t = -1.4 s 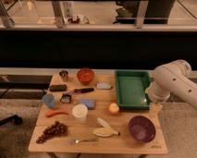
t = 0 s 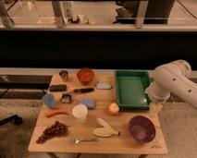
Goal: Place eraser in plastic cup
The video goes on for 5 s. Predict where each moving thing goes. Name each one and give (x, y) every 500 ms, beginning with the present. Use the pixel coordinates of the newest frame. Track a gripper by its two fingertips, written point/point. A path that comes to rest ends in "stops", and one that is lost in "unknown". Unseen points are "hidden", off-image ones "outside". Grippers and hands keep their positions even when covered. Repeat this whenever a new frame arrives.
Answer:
robot's right gripper: (152, 114)/(146, 91) (143, 114)/(137, 91) (136, 115)/(128, 92) (124, 114)/(116, 92) (116, 114)/(107, 92) (105, 114)/(96, 92) (93, 113)/(84, 92) (87, 114)/(78, 93) (80, 113)/(70, 94) (75, 110)/(66, 91) (67, 104)/(58, 85)

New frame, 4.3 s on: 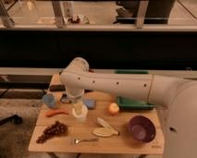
robot's right gripper: (77, 112)/(68, 93) (69, 107)/(61, 88) (66, 100)/(57, 82) (63, 98)/(53, 81) (58, 96)/(50, 83) (55, 92)/(53, 88) (54, 91)/(53, 90) (54, 94)/(48, 86) (56, 95)/(45, 80) (56, 94)/(46, 79) (56, 92)/(47, 77)

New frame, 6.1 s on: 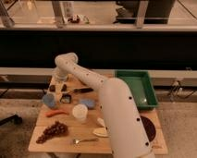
dark rectangular eraser: (58, 88) (58, 88) (58, 88) (58, 88) (58, 88) (58, 88) (58, 88) (58, 88) (58, 89) (58, 86) (54, 86)
robot's right gripper: (55, 92)/(51, 76) (56, 93)/(54, 77) (57, 93)/(56, 77) (57, 93)/(56, 78) (57, 94)/(57, 79) (58, 95)/(58, 80) (56, 95)/(56, 81) (57, 95)/(57, 82) (57, 93)/(58, 85) (58, 86)/(58, 85) (56, 83)/(56, 82)

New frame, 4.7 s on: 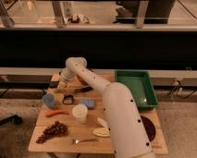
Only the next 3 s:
dark rectangular eraser: (58, 85) (52, 87) (46, 89) (41, 91) (41, 95) (41, 96) (41, 97)
robot's right gripper: (58, 84)/(58, 83) (55, 84)/(55, 83) (48, 87)/(47, 86) (43, 89)/(43, 88) (42, 93)/(42, 92) (42, 96)/(42, 94) (43, 96)/(42, 93)

